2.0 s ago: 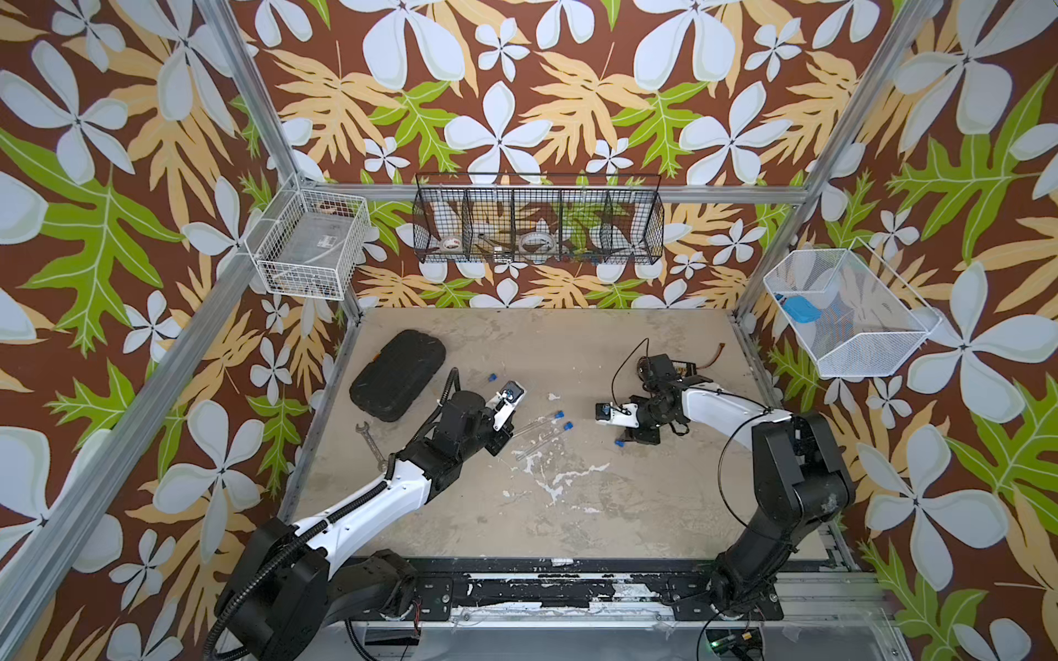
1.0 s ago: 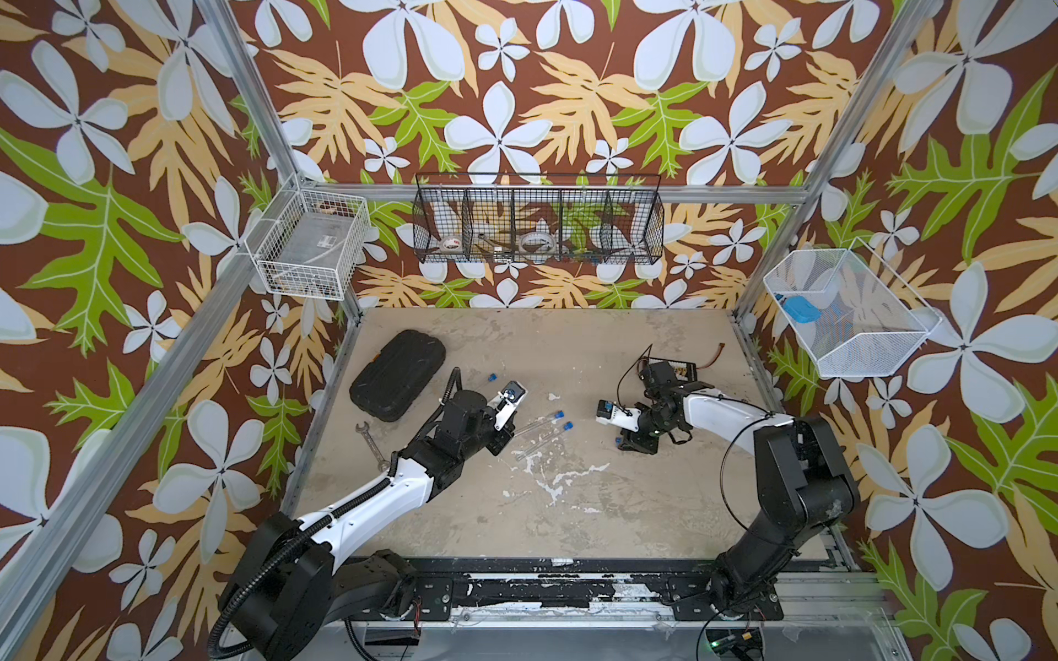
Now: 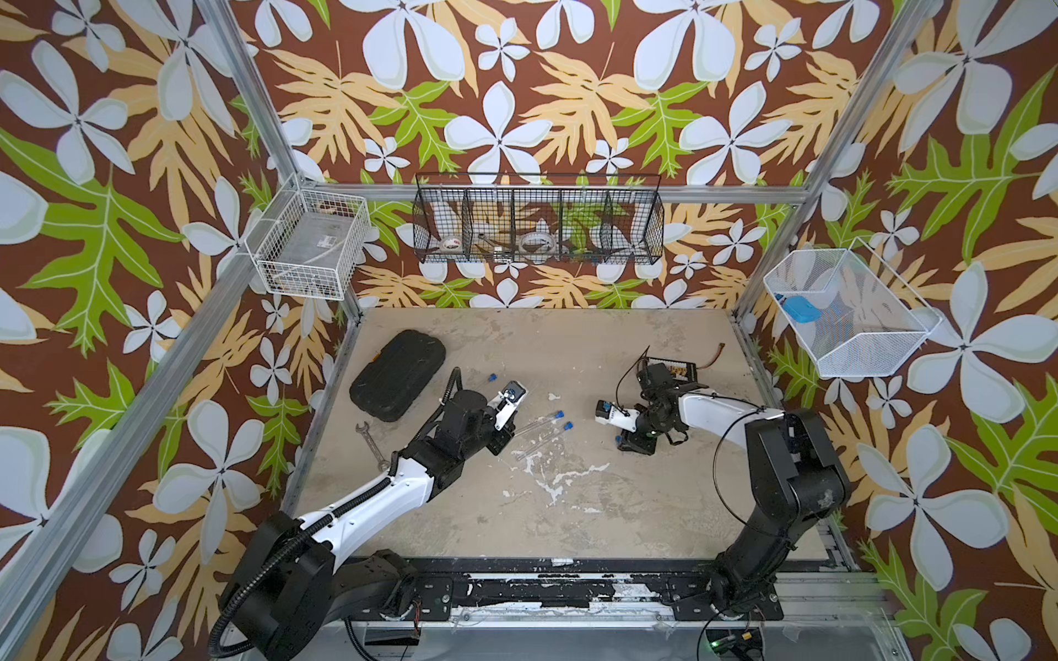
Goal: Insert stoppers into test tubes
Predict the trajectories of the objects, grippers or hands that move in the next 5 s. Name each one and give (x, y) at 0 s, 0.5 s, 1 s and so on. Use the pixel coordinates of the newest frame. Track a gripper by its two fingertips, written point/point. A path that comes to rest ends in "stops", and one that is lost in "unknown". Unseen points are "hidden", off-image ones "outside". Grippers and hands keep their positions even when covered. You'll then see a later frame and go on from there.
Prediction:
small blue stopper: (618, 443) hidden hidden hidden hidden (618, 441) (622, 440) (595, 445) (580, 443) stops
clear test tube: (517, 431) (517, 431) (517, 431) (517, 431) (517, 431) (517, 431) (517, 431) (526, 443) (530, 450) stops
robot's left gripper: (509, 407)/(513, 411) (509, 407)/(513, 411) (509, 408)/(512, 411) (508, 408)/(512, 412) (509, 409)/(512, 412) (509, 409)/(512, 412) (509, 409)/(512, 412) (517, 422)/(519, 426) (527, 440)/(528, 445) stops
robot's right gripper: (621, 449)/(624, 436) (618, 447)/(622, 435) (617, 447)/(621, 435) (619, 445)/(623, 435) (620, 445)/(624, 437) (621, 445)/(624, 438) (624, 443)/(625, 439) (601, 448)/(602, 444) (587, 447)/(587, 442) (581, 448)/(581, 444) (578, 450)/(578, 446)

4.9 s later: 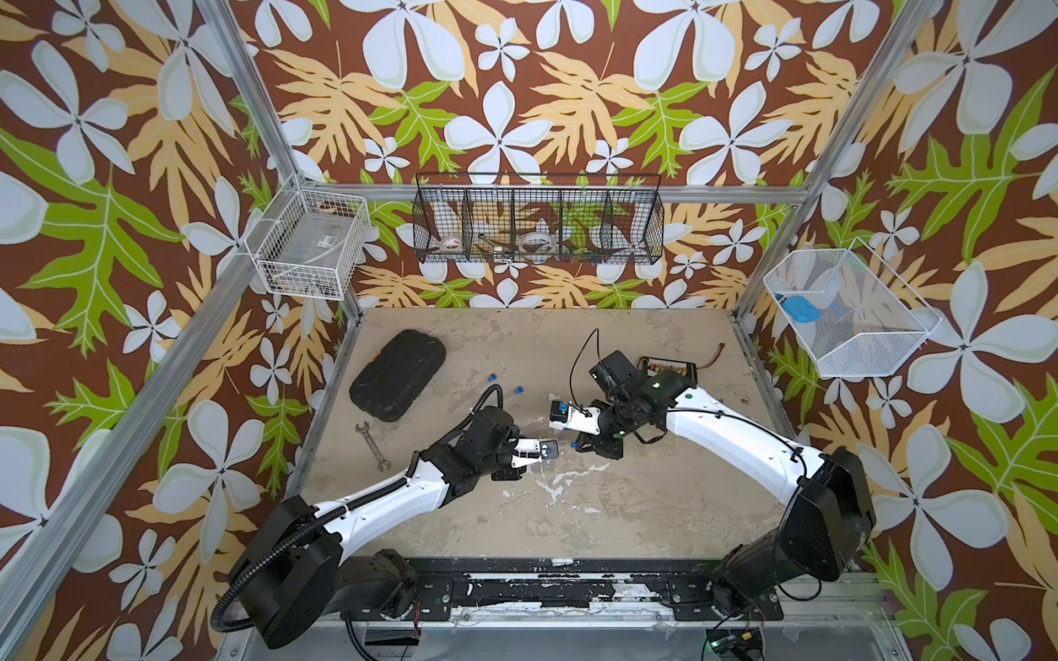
clear test tube: (531, 451) (531, 451) (532, 451) (536, 450) (536, 454) (550, 458) stops
robot's left gripper: (528, 443)/(529, 448) (528, 442)/(529, 447) (528, 444)/(528, 449) (525, 445)/(525, 450) (525, 447)/(525, 452) (537, 445)/(536, 450) (544, 447)/(544, 453) (553, 463)/(555, 468) (552, 458)/(554, 462) (550, 459)/(555, 466) (547, 436)/(557, 450)
robot's right gripper: (579, 450)/(579, 445) (576, 449)/(577, 445) (572, 452)/(572, 448) (565, 459)/(565, 455) (560, 463)/(560, 460) (552, 444)/(553, 436) (587, 422)/(593, 409) (631, 404)/(642, 397) (632, 400)/(643, 394) (632, 401)/(644, 395) (651, 398)/(664, 393)

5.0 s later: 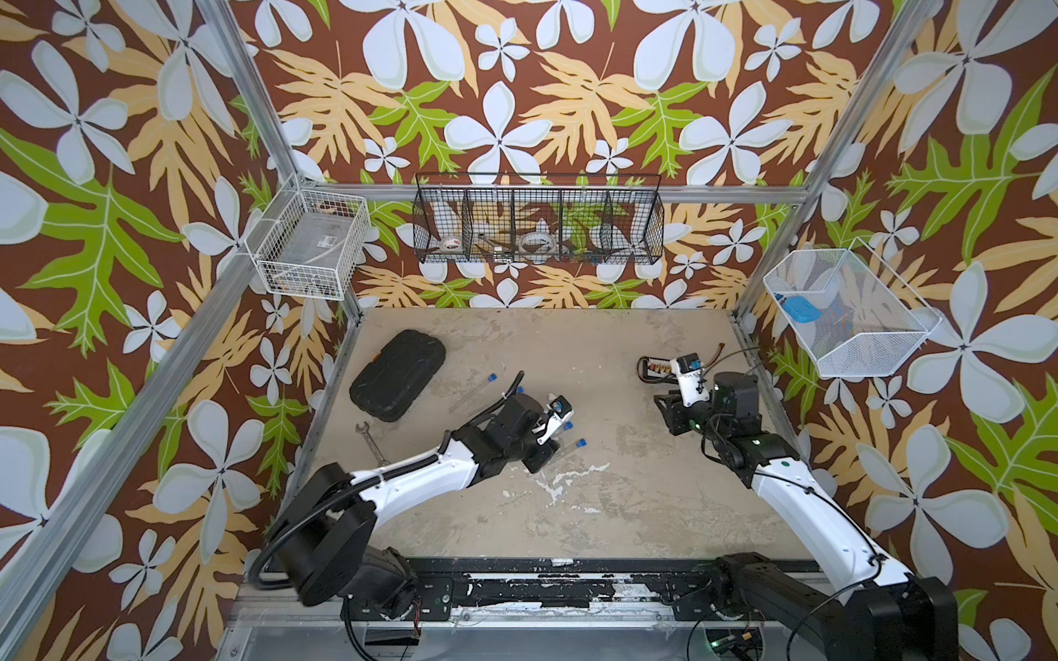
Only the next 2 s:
robot's left gripper: (545, 432)/(556, 446) (429, 401)/(457, 401) (401, 416)/(429, 412) (400, 410)/(428, 406) (391, 407)/(432, 399)
robot's right gripper: (655, 398)/(669, 393) (686, 419)/(704, 418) (682, 405)/(702, 404) (671, 401)/(713, 399) (671, 400)/(713, 399)

